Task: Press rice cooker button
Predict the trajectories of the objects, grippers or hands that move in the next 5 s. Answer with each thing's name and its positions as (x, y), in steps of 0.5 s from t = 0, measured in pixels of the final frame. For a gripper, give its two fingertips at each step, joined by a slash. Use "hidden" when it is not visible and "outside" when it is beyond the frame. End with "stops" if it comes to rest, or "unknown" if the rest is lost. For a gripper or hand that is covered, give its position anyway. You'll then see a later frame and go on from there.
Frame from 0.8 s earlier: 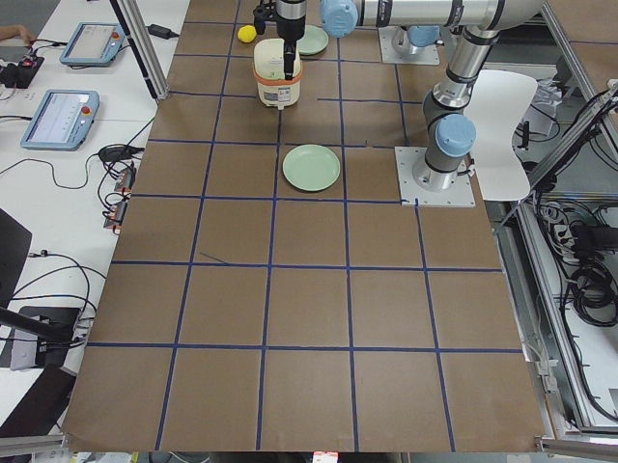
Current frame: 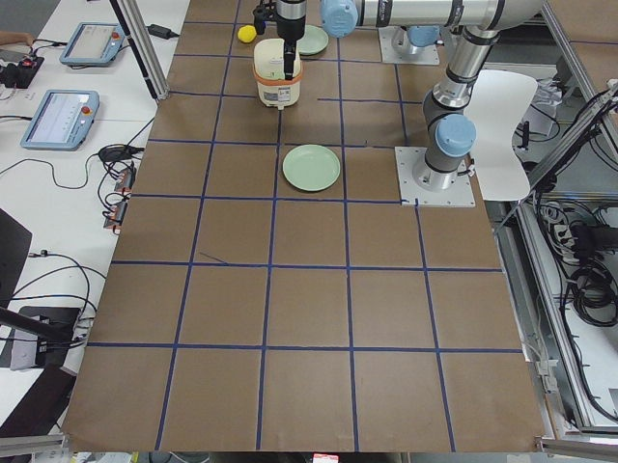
left gripper: (288, 20)/(288, 17) (287, 20)/(287, 18) (285, 20)/(285, 19) (279, 22)/(279, 21) (276, 28)/(276, 27) (276, 37)/(276, 35) (275, 41)/(275, 39) (275, 42)/(275, 40) (276, 37)/(276, 35) (276, 28)/(276, 27) (278, 23)/(278, 22)

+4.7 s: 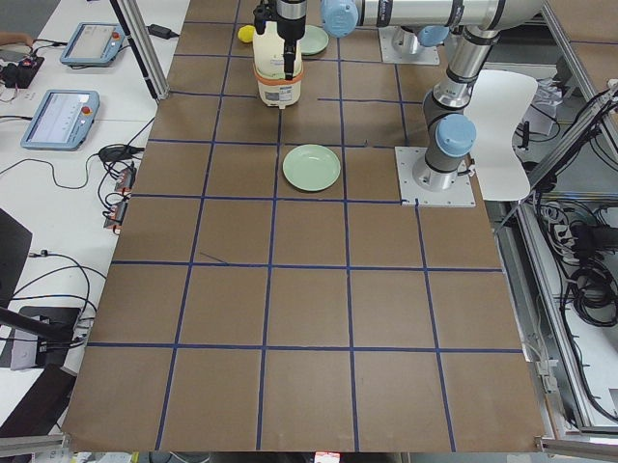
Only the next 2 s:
left gripper: (276, 24)/(276, 23) (280, 23)/(280, 22) (283, 21)/(283, 20) stops

